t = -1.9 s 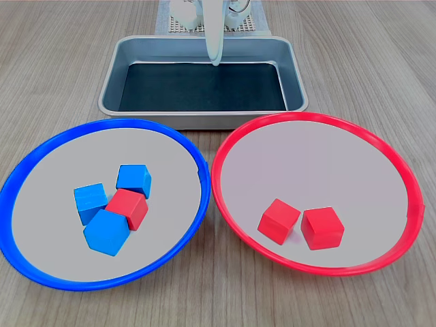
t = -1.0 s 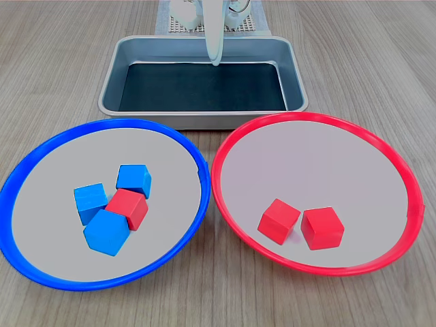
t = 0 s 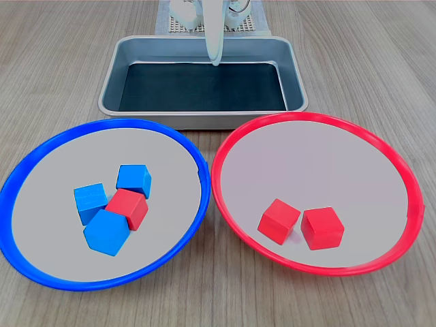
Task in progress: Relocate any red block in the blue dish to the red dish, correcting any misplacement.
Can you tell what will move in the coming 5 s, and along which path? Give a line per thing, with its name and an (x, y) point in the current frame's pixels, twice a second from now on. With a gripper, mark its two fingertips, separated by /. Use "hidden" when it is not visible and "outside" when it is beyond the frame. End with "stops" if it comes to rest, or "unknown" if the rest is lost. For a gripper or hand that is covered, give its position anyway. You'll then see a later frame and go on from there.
white robot gripper: (216, 65)/(213, 59) (216, 65)/(213, 59) (216, 65)/(213, 59) outside outside (91, 120)/(121, 131) (89, 170)/(122, 185) (104, 176)/(147, 200) (112, 183)/(151, 203) (109, 186)/(145, 205) (107, 190)/(140, 208)

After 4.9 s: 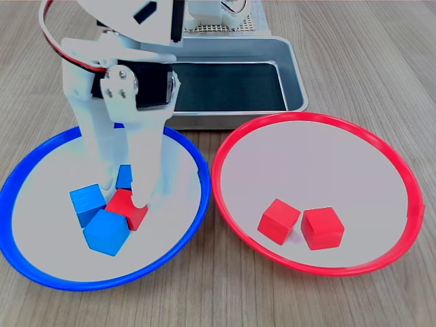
red cube: (127, 209) (125, 210) (123, 211) (163, 173) (203, 136) (247, 138) (272, 161) (287, 183) (295, 188) (300, 191) (305, 193)
white robot gripper: (106, 189)/(140, 206) (109, 194)/(139, 217) (112, 199)/(138, 227) (149, 166)/(182, 190) (186, 133)/(226, 153) (230, 136)/(271, 156) (256, 156)/(296, 179) (271, 176)/(310, 199) (277, 178)/(319, 201) (281, 175)/(326, 199) (284, 173)/(332, 197)

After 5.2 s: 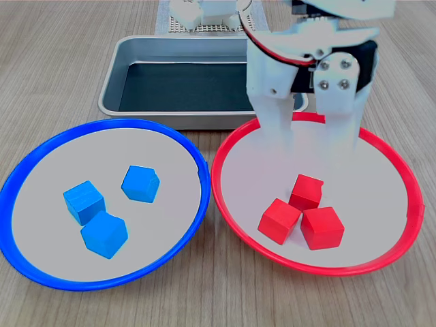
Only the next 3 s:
white robot gripper: (282, 170)/(330, 193) (252, 94)/(273, 98) (225, 29)/(223, 16) (219, 30)/(217, 20) (219, 44)/(217, 37) (221, 57)/(218, 52) (221, 63)/(218, 58)

